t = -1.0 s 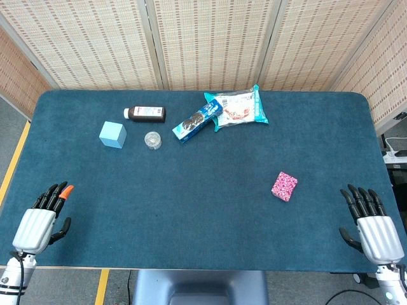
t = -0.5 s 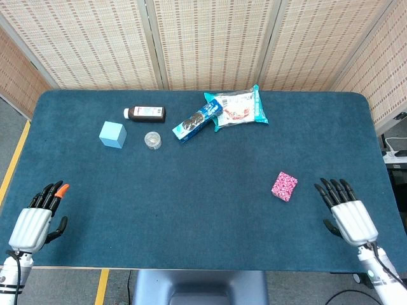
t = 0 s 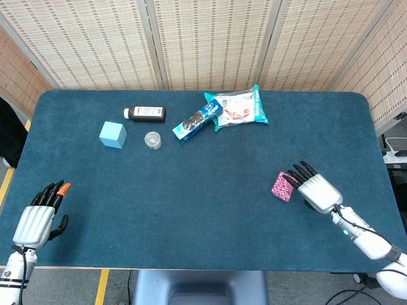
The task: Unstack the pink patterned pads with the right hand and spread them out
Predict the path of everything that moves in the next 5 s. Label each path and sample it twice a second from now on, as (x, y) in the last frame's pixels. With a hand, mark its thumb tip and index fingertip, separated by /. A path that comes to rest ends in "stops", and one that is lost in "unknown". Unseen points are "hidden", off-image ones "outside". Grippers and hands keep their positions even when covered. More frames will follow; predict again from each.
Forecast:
pink patterned pad: (284, 186) (284, 186) (284, 186) (285, 187) (284, 187) (277, 191) (250, 203) (245, 203) stops
left robot hand: (67, 215)/(69, 184) (68, 215)/(71, 184) (68, 216)/(71, 184) (68, 216)/(71, 184) (68, 216)/(72, 184) (68, 216)/(71, 184) (68, 218)/(71, 186) (67, 218)/(70, 186) (69, 218)/(72, 186) (72, 219)/(76, 187) (72, 219)/(77, 188)
right robot hand: (303, 201)/(283, 176) (290, 195)/(274, 179) (285, 193)/(274, 180) (284, 193)/(275, 181) (283, 192)/(274, 180) (276, 196)/(265, 183) (250, 208)/(237, 196) (250, 207)/(233, 191) (290, 194)/(274, 175) (287, 194)/(272, 179) (284, 193)/(272, 181)

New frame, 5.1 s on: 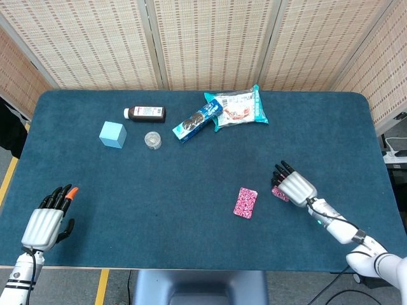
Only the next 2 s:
pink patterned pad: (284, 187) (284, 187) (282, 189) (277, 204) (280, 227)
right robot hand: (283, 193)/(272, 181) (282, 193)/(273, 182) (280, 195)/(271, 184) (276, 210)/(265, 198) (277, 236)/(266, 225)

